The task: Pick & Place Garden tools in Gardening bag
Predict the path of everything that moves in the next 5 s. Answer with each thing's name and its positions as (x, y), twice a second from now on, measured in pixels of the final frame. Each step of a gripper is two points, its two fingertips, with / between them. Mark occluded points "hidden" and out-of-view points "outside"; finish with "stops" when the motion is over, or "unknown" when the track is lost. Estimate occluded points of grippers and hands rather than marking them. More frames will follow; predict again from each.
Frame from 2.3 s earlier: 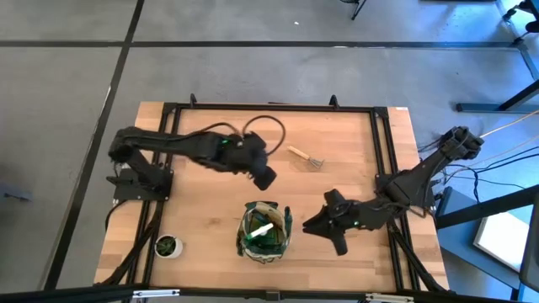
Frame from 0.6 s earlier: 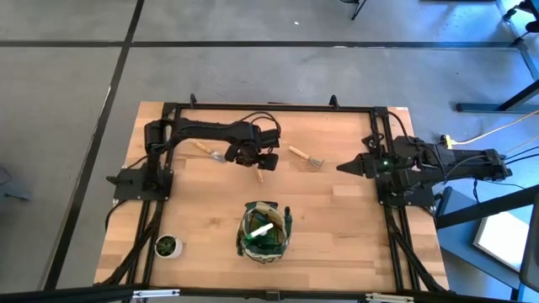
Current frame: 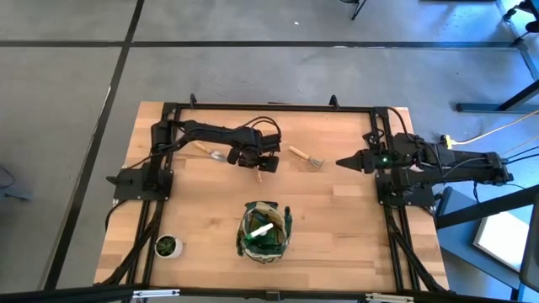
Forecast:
narrow trowel with wooden handle: (256, 162) (256, 162) (256, 162) (258, 160) (270, 149) (290, 140) (308, 138) (311, 142) (311, 150) stops
robot's left gripper: (251, 168)/(260, 170) (251, 169)/(260, 171) (251, 169)/(259, 171) (254, 170)/(256, 171) (264, 157)/(266, 157) (291, 148)/(293, 148) (306, 145)/(306, 145) (309, 153)/(308, 153) (310, 160)/(308, 160) (310, 163)/(308, 163) (308, 164)/(306, 164)
robot's right gripper: (336, 163)/(336, 163) (336, 161)/(336, 161) (336, 161)/(336, 161) (336, 161)/(336, 161) (336, 161)/(336, 161) (337, 162)/(336, 160) (346, 160)/(343, 158) (345, 140)/(340, 136) (331, 140)/(320, 130) (326, 139)/(315, 130) (318, 138)/(308, 130)

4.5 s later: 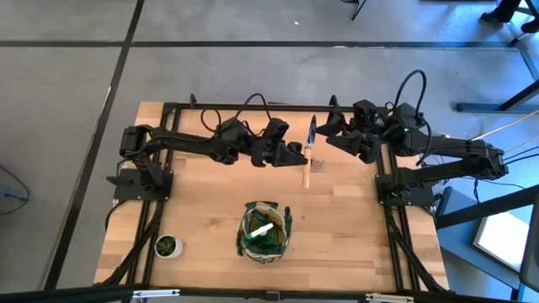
narrow trowel with wooden handle: (310, 151) (311, 151) (312, 151) (312, 151) (313, 152) (317, 155) (324, 164) (328, 204) (325, 243) (316, 272) (302, 266)
robot's left gripper: (310, 163)/(308, 163) (308, 165)/(306, 165) (308, 165)/(306, 165) (310, 162)/(308, 162) (310, 161)/(308, 161) (307, 157)/(307, 157) (303, 134)/(302, 134) (316, 160)/(316, 160) (313, 207)/(313, 207) (290, 245)/(290, 245) (267, 255)/(267, 256)
robot's right gripper: (326, 140)/(315, 130) (319, 138)/(308, 130) (321, 138)/(307, 130) (323, 142)/(307, 133) (318, 144)/(307, 138) (311, 141)/(311, 141) (320, 150)/(320, 150) (317, 199)/(317, 199) (324, 245)/(324, 245) (308, 275)/(308, 275) (293, 264)/(293, 264)

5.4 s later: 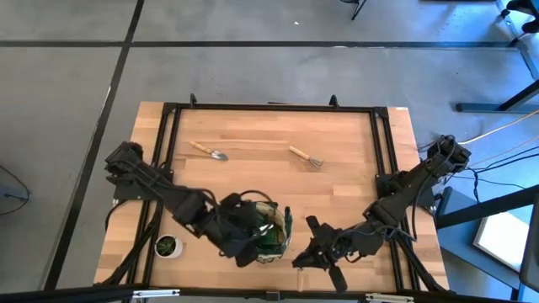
narrow trowel with wooden handle: (302, 267) (305, 273) (307, 276) (309, 279) (312, 283) (313, 285) (313, 283) (311, 280) (307, 274) (298, 263) (292, 254)
robot's left gripper: (259, 231)/(259, 231) (263, 254)/(263, 254) (275, 242)/(275, 242) (272, 250)/(272, 255) (278, 247)/(279, 260) (279, 248)/(280, 259) (275, 252)/(274, 259) (272, 250)/(271, 257) (270, 254)/(270, 257) (275, 254)/(275, 254) (273, 252)/(273, 252)
robot's right gripper: (293, 265)/(293, 265) (297, 270)/(297, 270) (298, 272)/(298, 272) (302, 278)/(302, 278) (304, 281)/(304, 281) (306, 283)/(306, 283) (305, 281)/(305, 281) (303, 278)/(303, 278) (301, 271)/(301, 271) (292, 255)/(292, 255) (281, 240)/(281, 240)

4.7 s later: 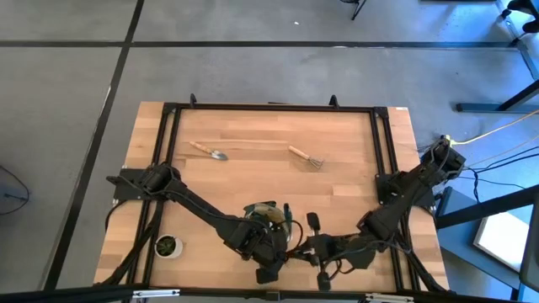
narrow trowel with wooden handle: (292, 257) (292, 252) (292, 247) (292, 243) (291, 240) (290, 238) (289, 235) (287, 242) stops
robot's right gripper: (284, 252)/(284, 252) (280, 238)/(280, 238) (285, 243)/(285, 243) (292, 236)/(292, 235) (291, 234)/(291, 234) (290, 233)/(290, 233) (286, 228)/(286, 228) (283, 242)/(283, 242) (283, 242)/(283, 242) (281, 237)/(281, 237) (283, 236)/(283, 236)

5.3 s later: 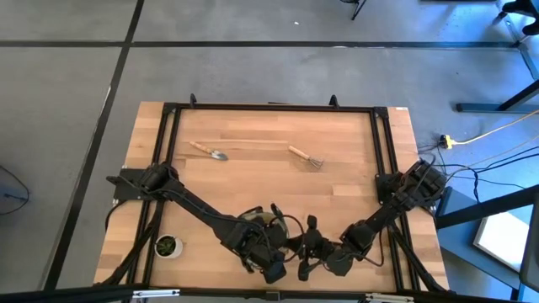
robot's right gripper: (281, 242)/(281, 242) (279, 249)/(279, 249) (278, 247)/(278, 247) (278, 242)/(278, 242) (277, 248)/(278, 244) (282, 250)/(285, 238) (283, 249)/(289, 232) (293, 274)/(293, 254) (305, 259)/(307, 240) (308, 269)/(306, 249) (307, 272)/(303, 252)

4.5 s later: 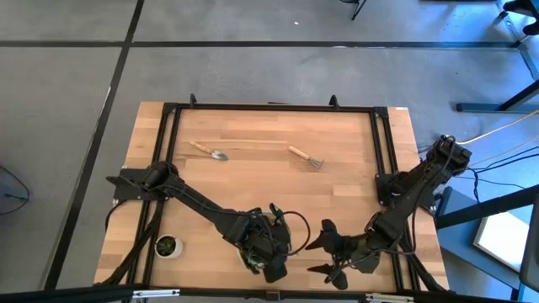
robot's left gripper: (278, 250)/(280, 254) (278, 251)/(279, 256) (280, 247)/(281, 251) (281, 240)/(281, 240) (267, 225)/(267, 226) (263, 205)/(263, 205) (273, 189)/(273, 189) (276, 172)/(276, 172) (278, 180)/(278, 180) (266, 185)/(266, 185) (233, 173)/(234, 173)
robot's right gripper: (308, 269)/(306, 249) (307, 272)/(303, 252) (326, 299)/(318, 282) (317, 287)/(314, 270) (314, 274)/(314, 267) (320, 253)/(320, 253) (319, 251)/(319, 251) (324, 231)/(324, 231) (323, 221)/(323, 221) (319, 212)/(319, 212) (317, 204)/(317, 204)

